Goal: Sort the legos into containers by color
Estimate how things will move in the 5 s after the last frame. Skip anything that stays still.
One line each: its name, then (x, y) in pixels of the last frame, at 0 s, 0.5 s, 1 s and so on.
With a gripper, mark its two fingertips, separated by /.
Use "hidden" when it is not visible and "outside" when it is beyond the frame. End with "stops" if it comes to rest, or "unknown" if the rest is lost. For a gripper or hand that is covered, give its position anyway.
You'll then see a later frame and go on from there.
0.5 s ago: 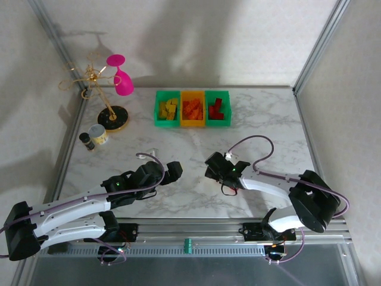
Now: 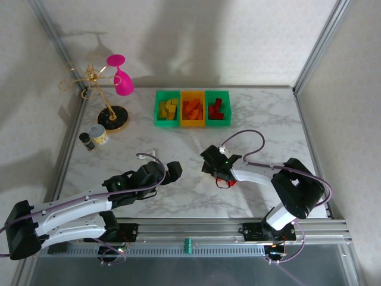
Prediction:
red lego brick: (218, 176) hidden hidden hidden hidden (220, 109) stops
robot's left gripper: (159, 170)/(178, 165) (159, 170)/(177, 165) (155, 164)/(174, 157) (154, 150)/(173, 143) (155, 147)/(174, 140) (159, 153)/(178, 147) (165, 170)/(184, 166) (171, 174)/(189, 171) (171, 173)/(189, 170) (169, 173)/(188, 170) (165, 157)/(184, 153)
robot's right gripper: (208, 167)/(221, 172) (212, 169)/(218, 170) (215, 144)/(219, 145) (217, 105)/(221, 106) (217, 97)/(227, 100) (216, 115)/(230, 117) (222, 158)/(238, 161) (222, 177)/(239, 181) (225, 177)/(237, 179) (226, 175)/(232, 176) (223, 140)/(230, 141)

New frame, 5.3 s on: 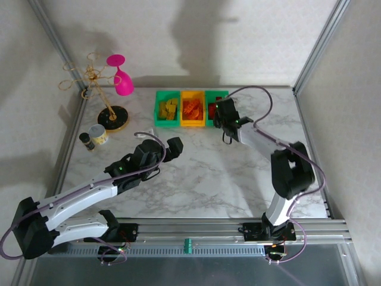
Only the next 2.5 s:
robot's left gripper: (159, 146)/(178, 140) (158, 140)/(176, 133) (141, 132)/(160, 123) (91, 144)/(110, 131) (102, 143)/(123, 136) (103, 141)/(123, 134)
robot's right gripper: (219, 117)/(225, 119) (217, 101)/(226, 102) (225, 95)/(245, 99) (257, 133)/(277, 141) (261, 139)/(281, 145) (256, 137)/(276, 140)

